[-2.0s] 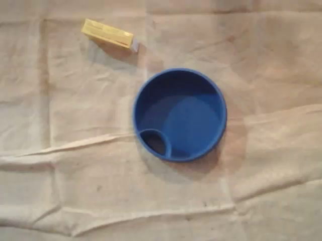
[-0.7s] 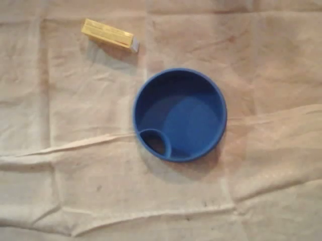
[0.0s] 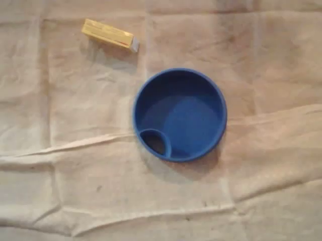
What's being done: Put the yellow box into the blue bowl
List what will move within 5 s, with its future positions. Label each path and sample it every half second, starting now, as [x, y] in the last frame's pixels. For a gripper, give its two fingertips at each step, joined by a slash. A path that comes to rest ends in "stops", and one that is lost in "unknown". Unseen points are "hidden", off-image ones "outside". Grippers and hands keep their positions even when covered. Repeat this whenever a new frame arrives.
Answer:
black robot gripper: outside outside outside outside outside [112, 31]/[115, 6] [112, 56]/[116, 22] [116, 63]/[118, 28] [120, 64]/[119, 29] [123, 62]/[120, 30] [123, 58]/[120, 30]

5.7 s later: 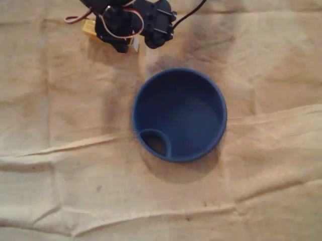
yellow box: [109, 35] [110, 33] [111, 27] [108, 18] [109, 12] [143, 29] [162, 68] [166, 95] [176, 101] [188, 103] [190, 103]
black robot gripper: [124, 52]/[120, 30] [123, 44]/[121, 29] [123, 36]/[122, 24] [124, 27]/[124, 14] [130, 21]/[132, 7] [168, 34]/[170, 20] [186, 70]/[188, 57] [188, 98]/[189, 85] [187, 101]/[189, 85] [188, 99]/[190, 79] [191, 65]/[194, 47]

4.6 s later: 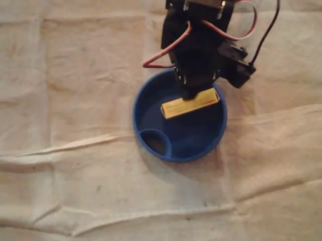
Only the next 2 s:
black robot gripper: [188, 98]/[191, 78] [191, 57]/[195, 39] [194, 32]/[198, 16] outside outside

